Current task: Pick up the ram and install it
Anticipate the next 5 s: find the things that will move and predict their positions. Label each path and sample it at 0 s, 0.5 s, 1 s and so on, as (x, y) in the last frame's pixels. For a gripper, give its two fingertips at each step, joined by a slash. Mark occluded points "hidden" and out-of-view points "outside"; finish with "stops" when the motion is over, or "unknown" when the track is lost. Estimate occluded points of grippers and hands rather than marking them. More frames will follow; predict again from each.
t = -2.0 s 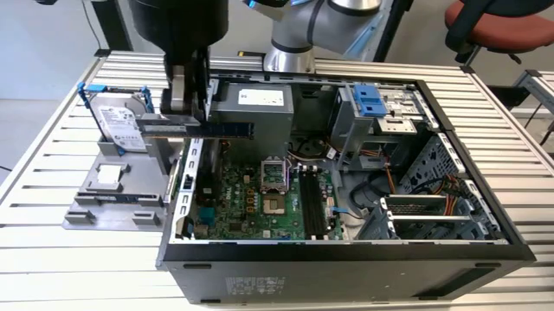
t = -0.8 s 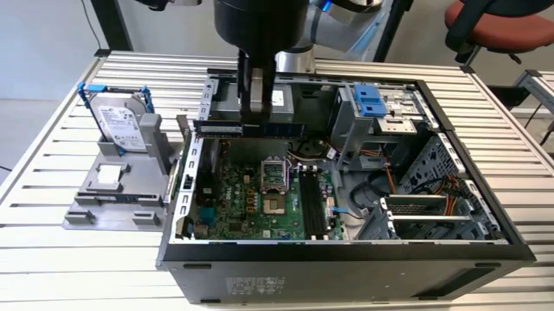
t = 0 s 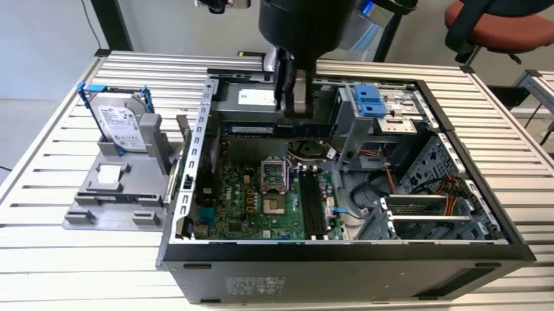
RAM stick: (279, 130) (299, 130) (310, 131) (314, 130) (315, 124) (320, 119) (326, 116) stops
gripper: (282, 131)/(282, 131) (300, 132)/(300, 132) (314, 132)/(314, 132) (316, 132)/(316, 132) (316, 127)/(316, 127) (318, 117)/(318, 117) (326, 117)/(326, 117) stops

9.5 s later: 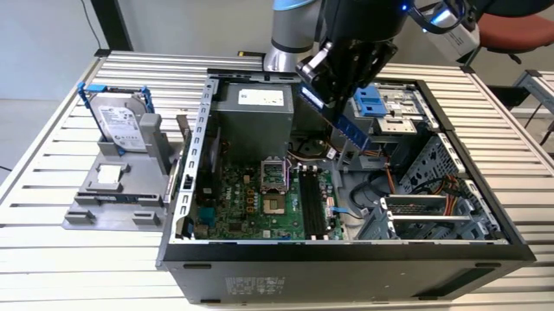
RAM stick: (333, 117) (333, 117) (333, 118) (334, 119) (334, 120) (334, 121) (335, 122) (335, 125) (335, 130) (334, 134) (334, 138)
gripper: (331, 116)/(331, 116) (332, 116)/(332, 116) (332, 116)/(332, 116) (333, 116)/(333, 116) (334, 116)/(334, 116) (334, 116)/(334, 116) (334, 117)/(334, 117) (333, 122)/(333, 122) (333, 127)/(333, 127) (332, 131)/(332, 131) (333, 136)/(333, 136)

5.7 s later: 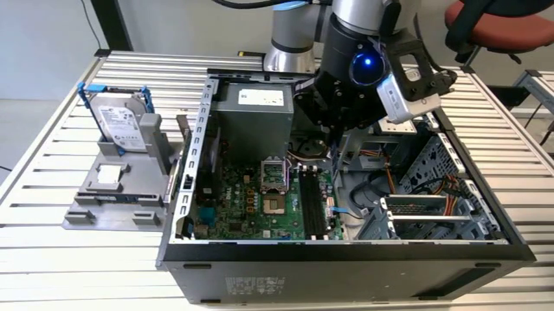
RAM stick: (333, 145) (333, 148) (333, 152) (334, 156) (334, 160) (333, 164) (333, 168) (333, 171) (332, 175) (330, 180) (329, 184)
gripper: (332, 142)/(332, 142) (331, 145)/(331, 145) (331, 148)/(331, 148) (334, 152)/(334, 152) (336, 156)/(336, 156) (334, 160)/(334, 160) (333, 163)/(333, 163) (332, 167)/(332, 167) (331, 171)/(331, 171) (330, 175)/(330, 175) (329, 179)/(329, 179)

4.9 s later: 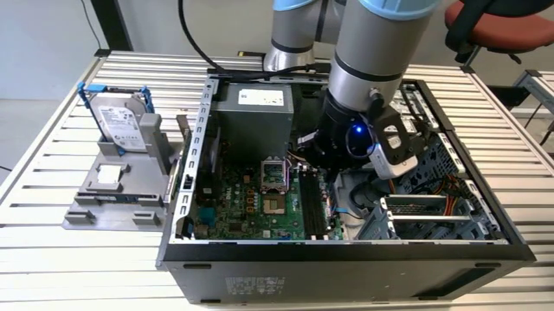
RAM stick: (329, 183) (328, 186) (326, 190) (325, 194) (325, 197) (324, 200) stops
gripper: (329, 178)/(329, 178) (328, 182)/(328, 182) (327, 186)/(327, 186) (326, 190)/(326, 190) (325, 193)/(325, 193) (324, 196)/(324, 196) (323, 196)/(323, 196) stops

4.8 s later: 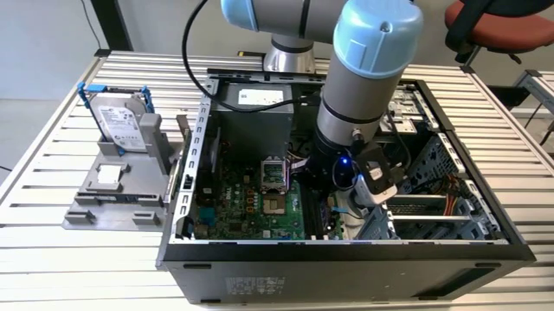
gripper: (321, 198)/(321, 198) (320, 198)/(320, 198) (320, 198)/(320, 198) (320, 198)/(320, 198) (321, 198)/(321, 198) (321, 198)/(321, 198) (321, 199)/(321, 199) (320, 200)/(320, 200) (345, 196)/(298, 195) (348, 191)/(300, 190) (351, 183)/(301, 182)

